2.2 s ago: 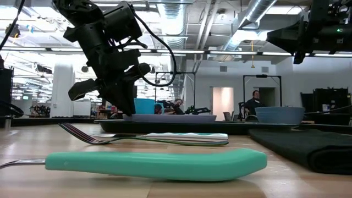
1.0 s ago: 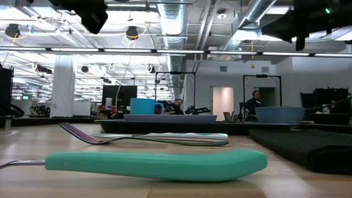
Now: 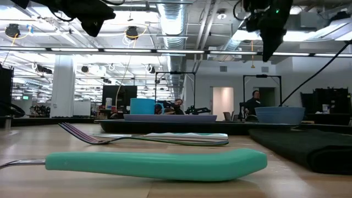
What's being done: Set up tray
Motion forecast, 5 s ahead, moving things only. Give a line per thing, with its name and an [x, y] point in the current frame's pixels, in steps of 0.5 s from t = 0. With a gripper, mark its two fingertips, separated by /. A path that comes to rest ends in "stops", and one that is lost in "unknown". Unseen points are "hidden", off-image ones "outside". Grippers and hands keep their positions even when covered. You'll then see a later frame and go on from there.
blue bowl: [280, 118] [280, 118] [280, 118] [280, 118] [280, 118] [279, 118] [277, 117] [276, 117] [280, 107] [259, 94] [237, 83]
robot's left gripper: [115, 16]/[113, 13] [114, 17]/[113, 14] [113, 19]/[112, 17] stops
robot's right gripper: [264, 62]/[264, 63] [267, 84]/[269, 85] [258, 97]/[262, 99] [261, 108]/[265, 108] [260, 113]/[264, 112] [262, 112]/[264, 112] [265, 112]/[265, 112] [269, 111]/[269, 111] [271, 99]/[272, 99] [249, 79]/[249, 79] [237, 70]/[237, 71]

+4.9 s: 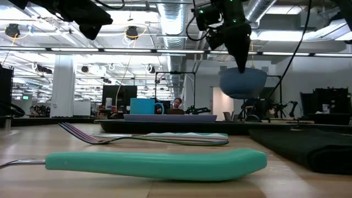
blue bowl: [243, 83] [213, 81] [188, 81] [182, 77] [176, 73] [171, 64] [172, 58] [173, 52] stops
robot's left gripper: [112, 22]/[111, 20] [112, 21]/[111, 19] [112, 22]/[110, 20] [112, 22]/[110, 20] [112, 23]/[110, 21] [109, 27]/[107, 26] [114, 46]/[111, 46] [128, 46]/[120, 48] [136, 45]/[124, 52] [139, 33]/[127, 42] [144, 42]/[132, 51]
robot's right gripper: [241, 73]/[241, 73] [211, 71]/[211, 71] [197, 72]/[197, 72] [197, 74]/[197, 74] [191, 67]/[191, 67] [193, 56]/[193, 56] [195, 51]/[195, 51] [201, 43]/[201, 43] stops

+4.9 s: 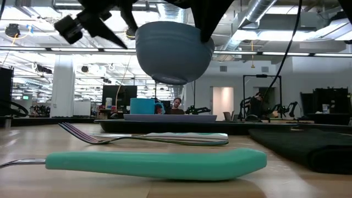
blue bowl: [174, 52] [173, 51] [173, 51] [172, 52] [171, 50] [171, 39] [162, 48] [148, 70] [149, 73] [161, 54] [158, 54]
robot's left gripper: [141, 39]/[129, 49] [146, 40]/[134, 49] [139, 45]/[137, 47] [138, 45]/[137, 45] [137, 46]/[137, 46] [139, 43]/[139, 44] [130, 52]/[130, 52] [114, 70]/[114, 70] [116, 73]/[116, 73] [133, 52]/[133, 52] [126, 53]/[126, 53]
robot's right gripper: [203, 43]/[203, 43] [201, 43]/[201, 43] [202, 43]/[201, 43] [202, 42]/[200, 42] [200, 42]/[199, 42] [199, 43]/[191, 43] [199, 45]/[186, 42] [194, 43]/[183, 38] outside outside outside

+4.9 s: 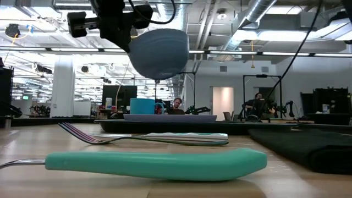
blue bowl: [159, 53] [154, 58] [154, 61] [163, 71] [169, 83] [170, 93] [169, 100] [171, 99] [170, 101] [169, 107] [169, 107]
robot's left gripper: [130, 52]/[130, 52] [122, 56]/[122, 56] [126, 56]/[126, 56] [134, 66]/[134, 66] [145, 75]/[145, 75] [144, 85]/[144, 85] [144, 91]/[144, 91] [147, 91]/[147, 91] [147, 93]/[147, 93] [145, 99]/[145, 99] [145, 99]/[145, 99]
robot's right gripper: outside outside outside [240, 10]/[236, 18] [238, 17]/[233, 24] [238, 17]/[233, 25] [238, 17]/[233, 25] [238, 17]/[233, 25] stops

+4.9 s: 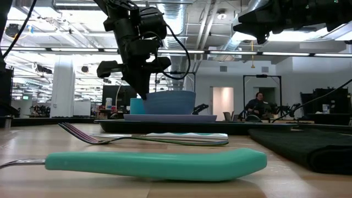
robot's left gripper: [145, 99]/[145, 99] [145, 99]/[145, 99] [150, 98]/[143, 99] [153, 86]/[145, 88] [141, 29]/[136, 26] outside outside outside outside stops
robot's right gripper: [238, 20]/[234, 27] [238, 20]/[234, 27] [238, 20]/[234, 27] [238, 20]/[234, 28] [239, 6]/[232, 17] outside/[236, 8] [266, 40]/[260, 52] [338, 45]/[331, 62] outside [309, 79]/[306, 89] outside/[330, 91]

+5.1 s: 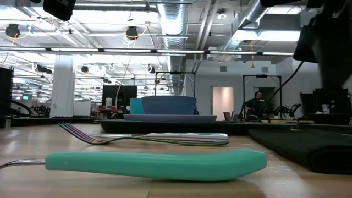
folded black napkin: [315, 148] [311, 148] [307, 148] [298, 141] [268, 105] [238, 69] [236, 61] [248, 72] [235, 93] [224, 108] [224, 107]
robot's right gripper: outside/[329, 91] outside/[343, 167] outside outside outside [239, 9]/[239, 9] [231, 17]/[231, 17] [242, 52]/[242, 52] [227, 87]/[227, 86] [221, 94]/[220, 94] [223, 91]/[223, 91]

